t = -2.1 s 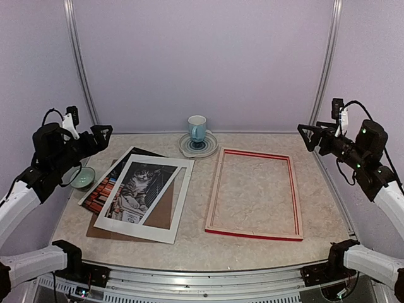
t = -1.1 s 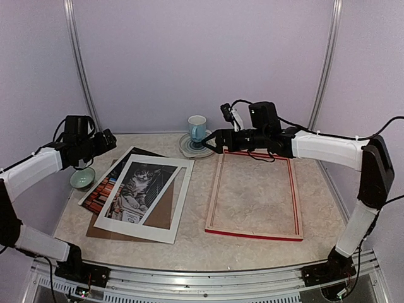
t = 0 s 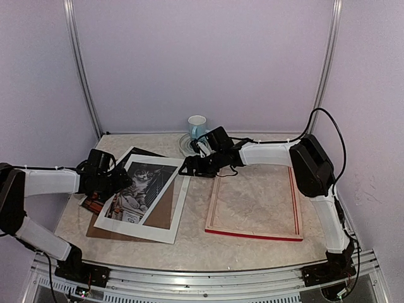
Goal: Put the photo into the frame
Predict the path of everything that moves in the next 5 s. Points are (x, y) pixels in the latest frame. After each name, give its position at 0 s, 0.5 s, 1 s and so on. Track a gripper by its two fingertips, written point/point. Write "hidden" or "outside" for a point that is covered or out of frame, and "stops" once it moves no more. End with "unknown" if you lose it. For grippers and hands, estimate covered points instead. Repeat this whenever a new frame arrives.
clear transparent sheet: (148, 195) (148, 195) (148, 195) (148, 195) (148, 195) (148, 195) (148, 195) (148, 196) (151, 197) (162, 193) (175, 192)
robot's left gripper: (113, 193)/(131, 181) (114, 194)/(132, 182) (117, 198)/(135, 186) (118, 198)/(136, 186) (119, 198)/(136, 186) (120, 198)/(137, 186) (120, 198)/(137, 186) (120, 197)/(137, 185) (119, 193)/(136, 181) stops
robot's right gripper: (180, 173)/(195, 175) (180, 180)/(195, 184) (179, 179)/(192, 186) (185, 178)/(192, 186) (186, 180)/(189, 184) (186, 181)/(188, 184) (187, 183)/(187, 183) (188, 185)/(188, 185) (193, 184)/(193, 184) (201, 176)/(201, 176) (215, 176)/(215, 176)

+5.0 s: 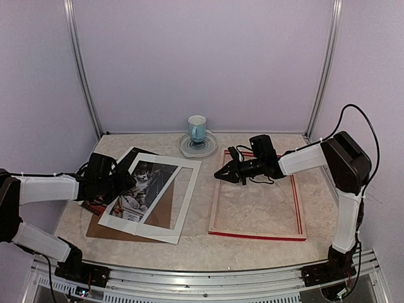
clear transparent sheet: (176, 192) (191, 192) (205, 192) (220, 192) (234, 192) (238, 191) (243, 191) (247, 191) (251, 191) (253, 191) (254, 191)
robot's left gripper: (118, 193)/(135, 181) (118, 192)/(135, 180) (118, 192)/(135, 180) (118, 193)/(136, 180) (120, 192)/(138, 179) (123, 187)/(140, 175) (127, 171)/(145, 160) (128, 172)/(146, 162) stops
robot's right gripper: (216, 176)/(216, 176) (230, 175)/(230, 175) (242, 177)/(242, 177) (256, 178)/(256, 178) (268, 179)/(268, 179) (271, 178)/(271, 178) (274, 180)/(274, 180) (277, 181)/(277, 181) (282, 181)/(282, 181) (286, 179)/(286, 179) (286, 179)/(286, 179)

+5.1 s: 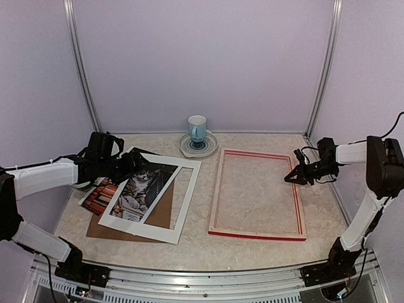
robot's left gripper: (131, 174)/(148, 163) (134, 177)/(151, 166) (134, 177)/(151, 166) (134, 177)/(151, 167) (134, 178)/(151, 167) (135, 179)/(151, 168) (135, 179)/(152, 168) (135, 179)/(152, 168) (135, 180)/(152, 169) (146, 180)/(165, 172) (182, 188)/(204, 183)
robot's right gripper: (286, 179)/(286, 179) (287, 181)/(287, 181) (289, 182)/(289, 182) (290, 183)/(290, 183) (290, 183)/(292, 183) (289, 182)/(293, 184) (288, 182)/(295, 186) (285, 185)/(294, 188) (287, 177)/(305, 181) (285, 175)/(302, 180) (280, 174)/(296, 180)

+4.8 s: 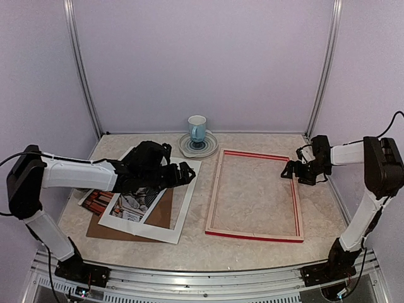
robot's left gripper: (173, 181)/(194, 175) (197, 193)/(218, 191) (204, 203)/(226, 202) (205, 208)/(226, 208) (205, 210)/(226, 210) (189, 190)/(211, 188) (168, 184)/(189, 181) (128, 176)/(148, 167) (118, 186)/(136, 175) (119, 191)/(136, 179) (118, 194)/(136, 181)
robot's right gripper: (282, 175)/(298, 181) (279, 173)/(295, 179) (278, 170)/(293, 177) (275, 169)/(290, 175) (275, 169)/(291, 174) (280, 145)/(295, 153) (214, 158)/(229, 163) (175, 185)/(194, 191) (163, 201)/(184, 212) (158, 209)/(180, 221) (164, 214)/(186, 227)

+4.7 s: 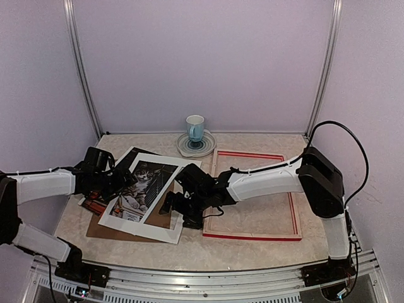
robot's left gripper: (119, 193)/(136, 180) (119, 196)/(136, 183) (120, 203)/(138, 191) (114, 192)/(132, 179) (112, 201)/(131, 190) stops
robot's right gripper: (160, 213)/(183, 225) (164, 214)/(186, 227) (162, 212)/(184, 227) (162, 212)/(183, 226) (163, 212)/(184, 226) (163, 211)/(183, 226) (163, 210)/(181, 225) (170, 200)/(186, 214) (169, 196)/(186, 210) (167, 211)/(186, 225) (166, 209)/(183, 223)

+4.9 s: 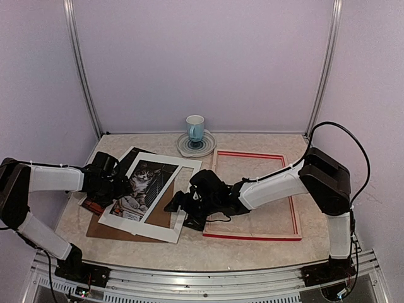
white mat board: (153, 195) (153, 194) (154, 193) (154, 192) (154, 192) (154, 192) (155, 191) (160, 192) (170, 191) (188, 191) (207, 191)
robot's left gripper: (113, 201)/(132, 190) (113, 201)/(132, 190) (113, 201)/(133, 190) (114, 201)/(133, 189) (114, 201)/(133, 189) (114, 201)/(133, 189) (109, 182)/(129, 170) (108, 177)/(128, 166) (108, 175)/(129, 164) (111, 173)/(131, 162) (113, 175)/(133, 164)
robot's right gripper: (166, 209)/(183, 224) (168, 201)/(184, 215) (174, 191)/(187, 204) (179, 189)/(188, 197) (182, 190)/(185, 193) (183, 188)/(184, 189) (184, 188)/(184, 188) (189, 185)/(189, 185) (199, 182)/(199, 182) (218, 178)/(218, 178) (242, 186)/(242, 186)

